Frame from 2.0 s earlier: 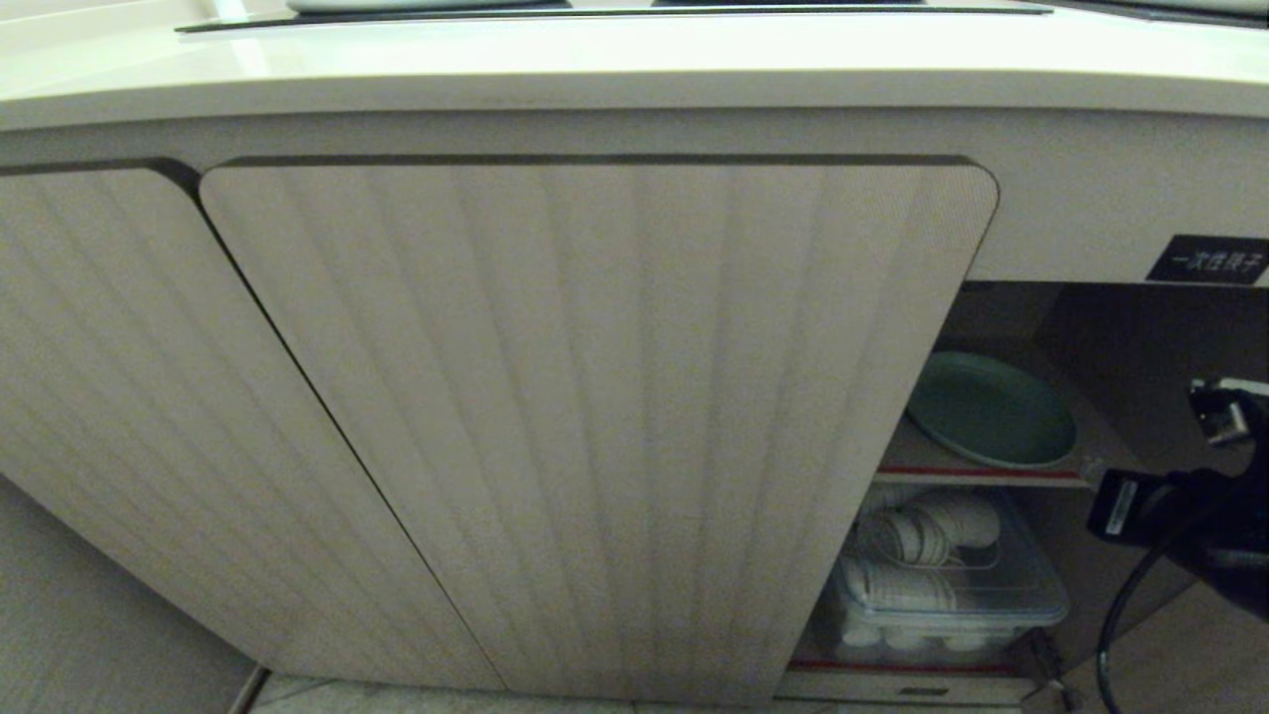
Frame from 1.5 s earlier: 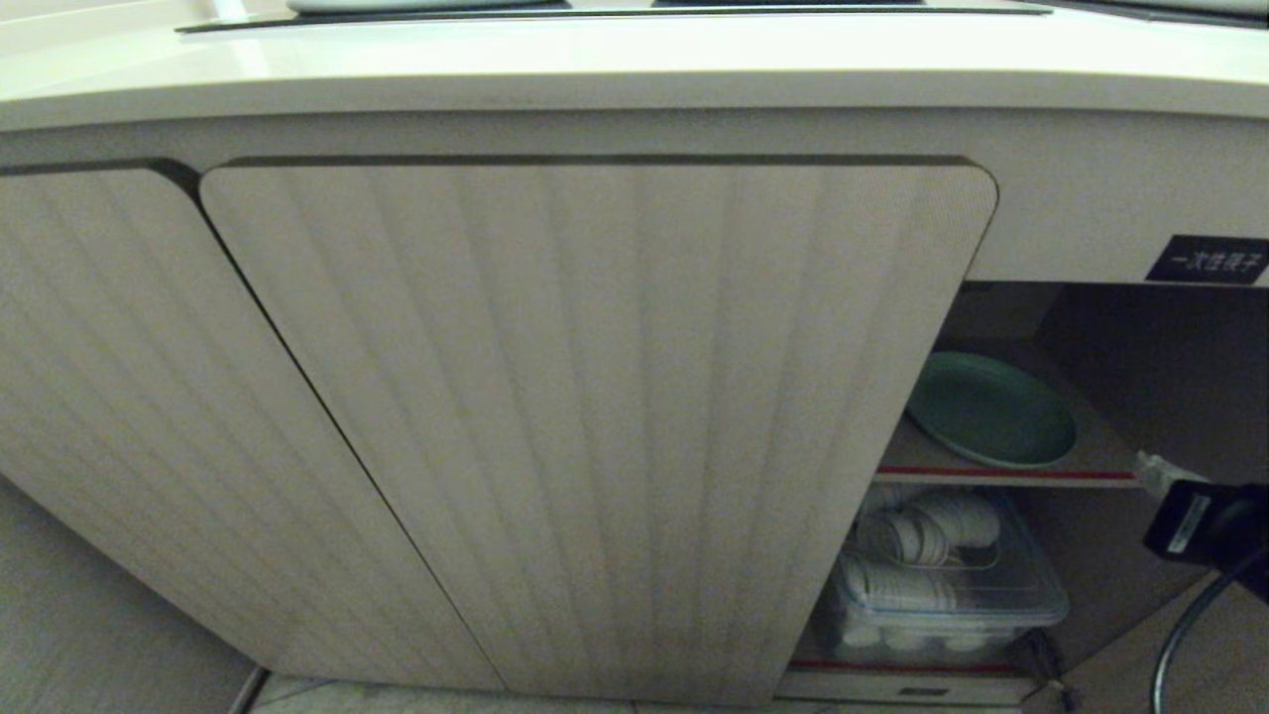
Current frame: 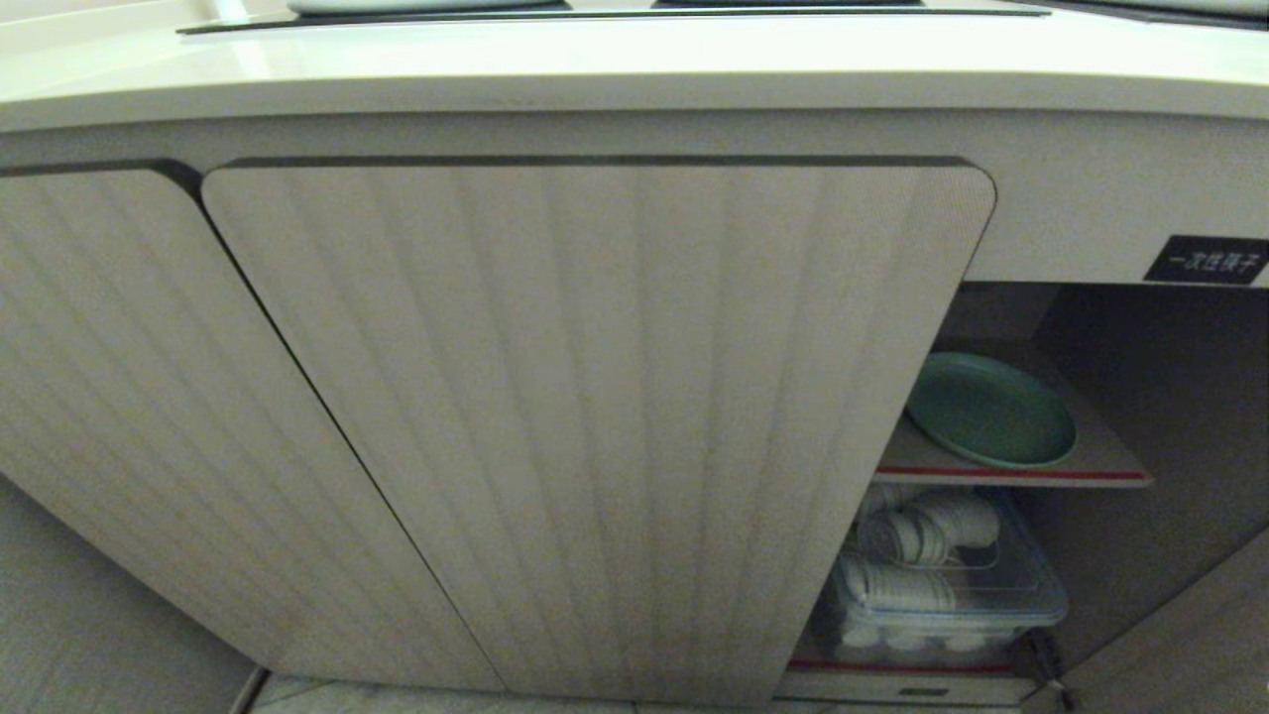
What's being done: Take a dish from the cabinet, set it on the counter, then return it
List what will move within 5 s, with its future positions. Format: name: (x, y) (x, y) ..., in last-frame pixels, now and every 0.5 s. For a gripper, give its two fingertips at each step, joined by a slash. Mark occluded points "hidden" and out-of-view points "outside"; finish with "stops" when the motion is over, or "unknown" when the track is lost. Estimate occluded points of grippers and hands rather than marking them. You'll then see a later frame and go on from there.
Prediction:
ribbed beige cabinet door: (1206, 651) (1206, 651) (1206, 651) (1206, 651) (1206, 651) (1206, 651) (1206, 651) (1206, 651) (1206, 651) (1206, 651) (1195, 610)

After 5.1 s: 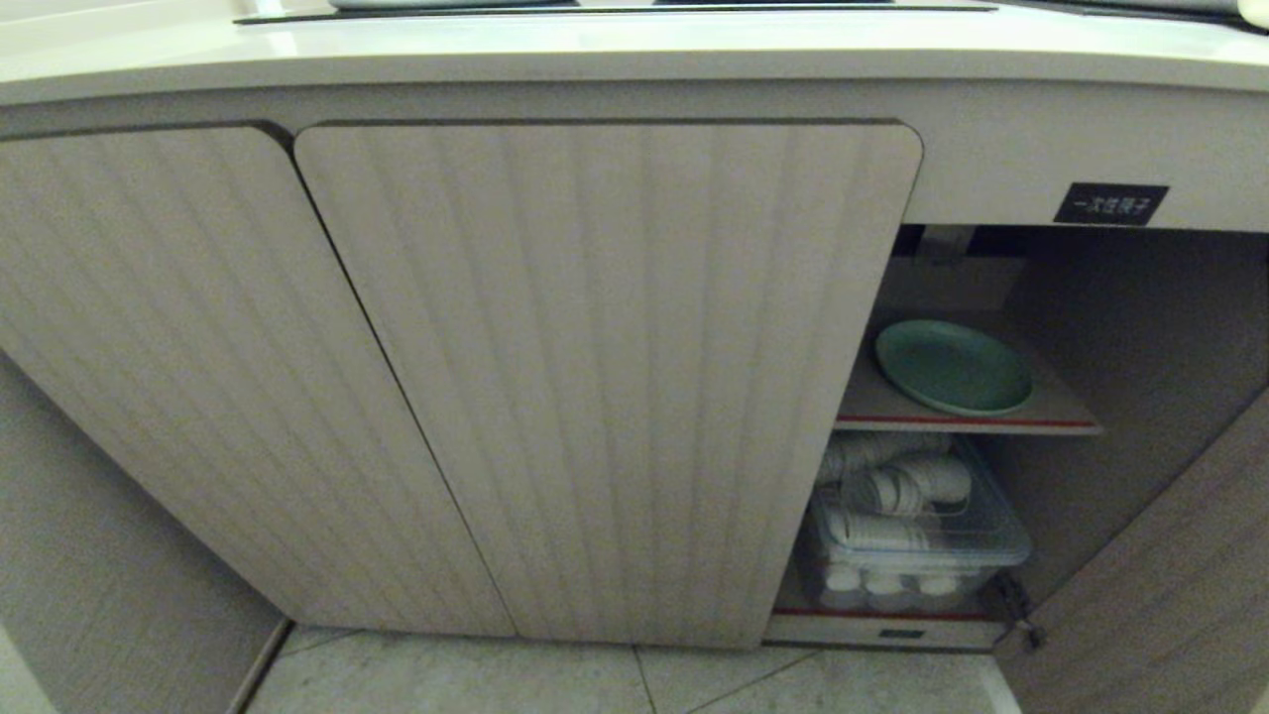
ribbed beige cabinet door: (1194, 603) (1183, 551) (1176, 532) (1176, 532) (1176, 532) (1176, 532) (1174, 529) (1172, 526) (1146, 498) (1126, 480) (1120, 476)

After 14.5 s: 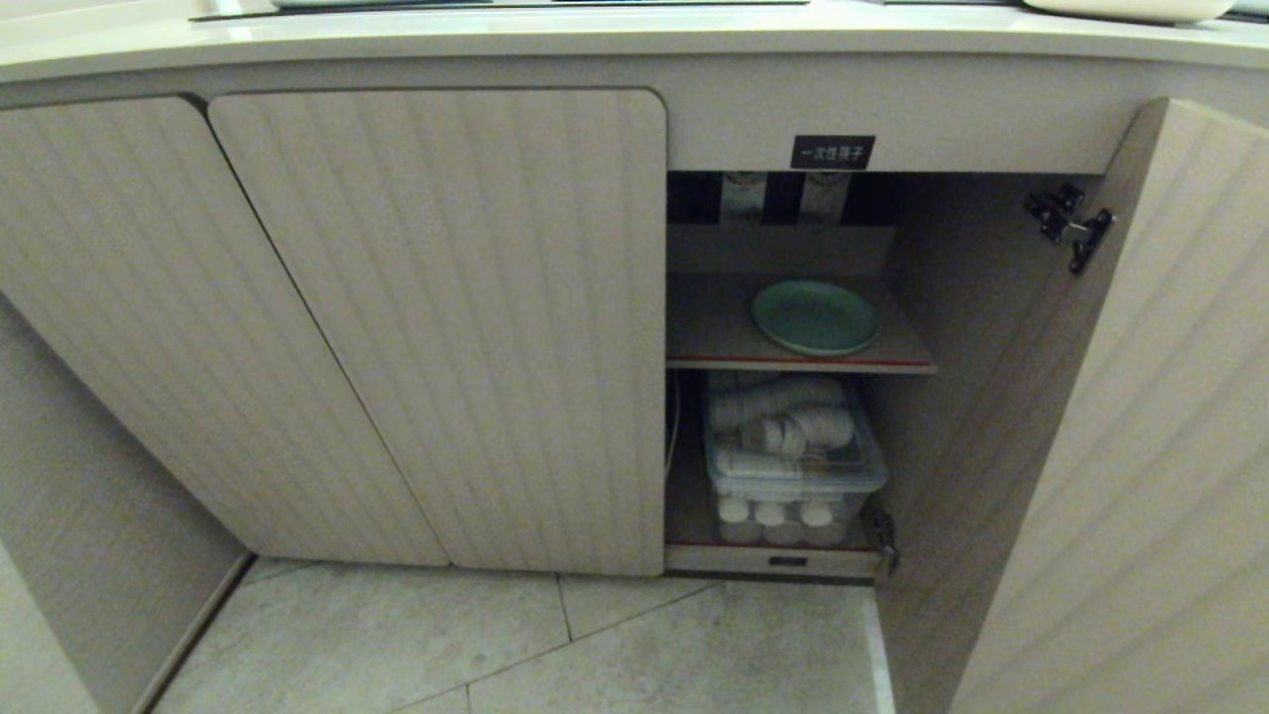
ribbed beige cabinet door: (1112, 476) (1110, 475) (1108, 474) (1105, 474) (1099, 470) (1089, 462) (1070, 448) (1009, 421) (940, 389) (910, 369) (899, 357)
robot's right gripper: outside outside outside (1267, 449)/outside (1210, 400)/(1215, 399) (1167, 385)/(1172, 385) (1126, 387)/(1130, 386) (1058, 354)/(1062, 353) (990, 323)/(994, 323) (936, 308)/(941, 308) (911, 293)/(915, 292)

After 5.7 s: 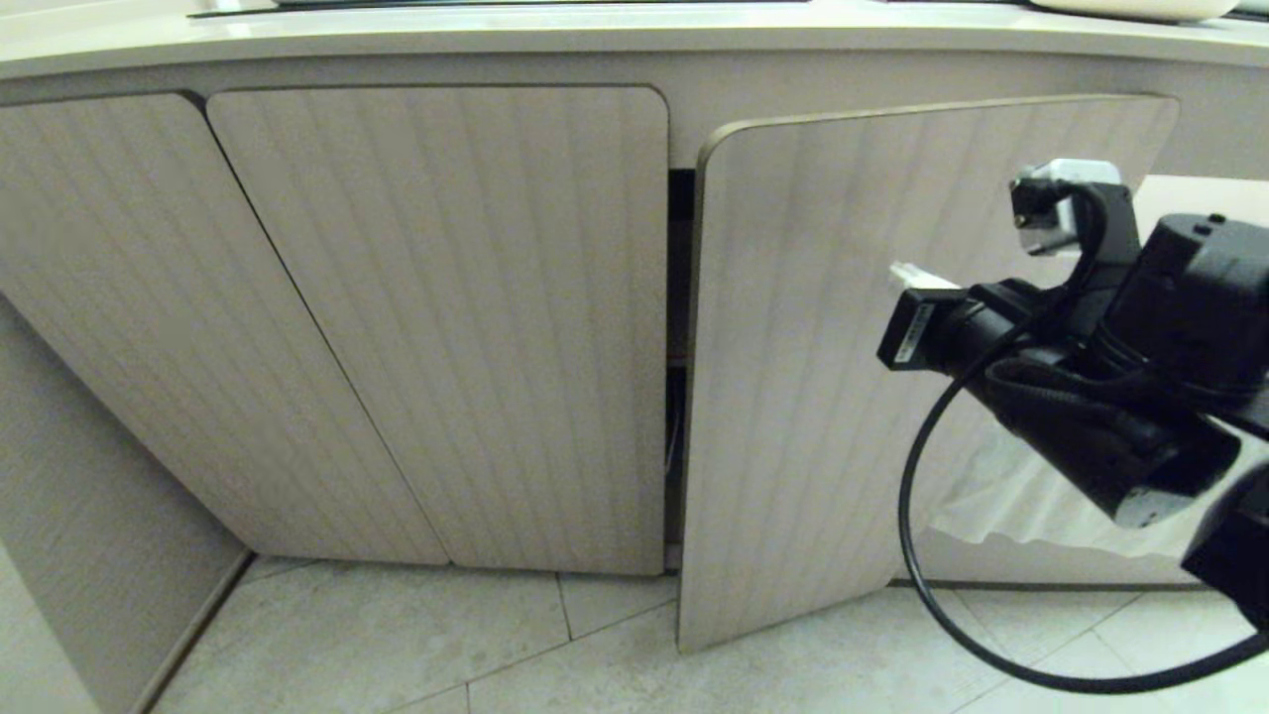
ribbed beige cabinet door: (888, 345) (885, 338) (881, 328) (879, 323) stops
robot's right gripper: (892, 281)/(896, 281) (880, 266)/(884, 266) (859, 254)/(862, 254) (853, 251)/(857, 251) (858, 255)/(862, 255) (853, 257)/(857, 257) (856, 265)/(860, 265) (879, 298)/(883, 298) (911, 330)/(915, 330) (949, 397)/(953, 396) (1036, 425)/(1041, 424)

